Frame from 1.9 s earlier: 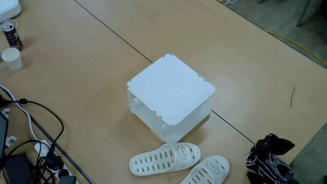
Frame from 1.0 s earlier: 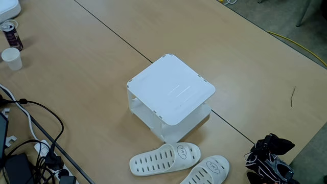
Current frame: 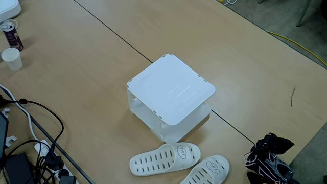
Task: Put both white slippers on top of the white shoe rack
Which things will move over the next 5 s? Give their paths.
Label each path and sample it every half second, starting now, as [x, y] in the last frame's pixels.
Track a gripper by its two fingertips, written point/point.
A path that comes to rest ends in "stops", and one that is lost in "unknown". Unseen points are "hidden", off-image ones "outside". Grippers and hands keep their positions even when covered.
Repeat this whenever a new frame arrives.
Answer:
white slipper: [203, 176] [203, 176] [203, 176] [203, 176] [203, 176] [203, 176] [206, 179] [212, 182] stops
gripper: [291, 139]/[290, 139] [269, 107]/[268, 107] [254, 79]/[254, 79] [231, 108]/[231, 108] [213, 131]/[214, 131] [210, 148]/[210, 148] [206, 165]/[206, 165] [201, 170]/[202, 170] [212, 166]/[213, 166] [222, 167]/[222, 167] [222, 178]/[223, 178]

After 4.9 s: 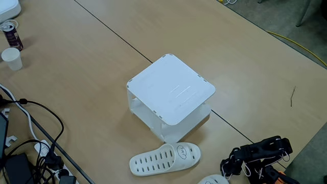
gripper: [222, 175]/[223, 175] [220, 181]/[220, 181] [216, 180]/[220, 181] outside outside outside outside outside outside outside outside

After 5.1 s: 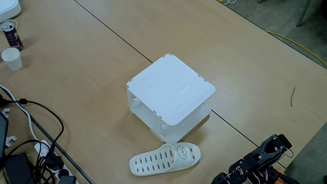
white slipper: hidden [204, 183] [173, 171] [164, 127] [161, 104] [165, 96] [166, 94] [164, 93] [160, 96] stops
gripper: outside outside [189, 162]/[189, 162] [187, 117]/[187, 117] [179, 102]/[179, 102] [186, 91]/[186, 92] [187, 90]/[187, 91] [183, 90]/[183, 91] [179, 94]/[179, 95] [176, 94]/[176, 94] [178, 92]/[178, 92]

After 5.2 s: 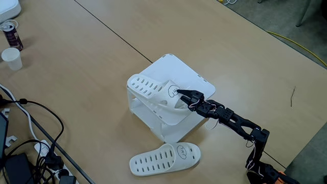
gripper: [178, 91]/[178, 92] [178, 91]/[177, 95] [176, 93]/[176, 97] [175, 95]/[174, 100] [174, 97]/[173, 101] [173, 100]/[173, 104] [177, 101]/[177, 106] [186, 103]/[186, 107] [207, 109]/[206, 114] [199, 141]/[202, 148] [191, 141]/[194, 148]

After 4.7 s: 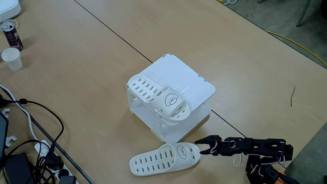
white slipper: [166, 159] [165, 159] [165, 159] [165, 159] [163, 160] [161, 162] [161, 160] [161, 160] [159, 160] [158, 154] [159, 124]
gripper: [195, 142]/[198, 149] [191, 143]/[194, 150] [187, 144]/[190, 151] [182, 149]/[185, 156] [178, 149]/[180, 156] [177, 154]/[180, 160] [179, 151]/[182, 158] [175, 149]/[177, 156] [173, 157]/[176, 162] [172, 153]/[172, 154] [178, 147]/[178, 148]

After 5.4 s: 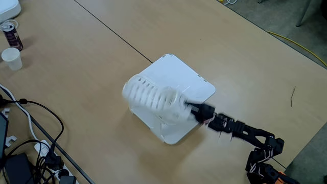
white slipper: [160, 100] [167, 89] [175, 79] [180, 71] [180, 76] [180, 82] stops
gripper: [185, 101]/[185, 102] [206, 74]/[206, 75] [200, 74]/[200, 74] [198, 74]/[198, 74] [195, 75]/[192, 81] [194, 80]/[192, 86] [198, 82]/[195, 88] [209, 91]/[207, 95] [212, 101]/[212, 101] [207, 99]/[207, 100] [209, 98]/[208, 98]

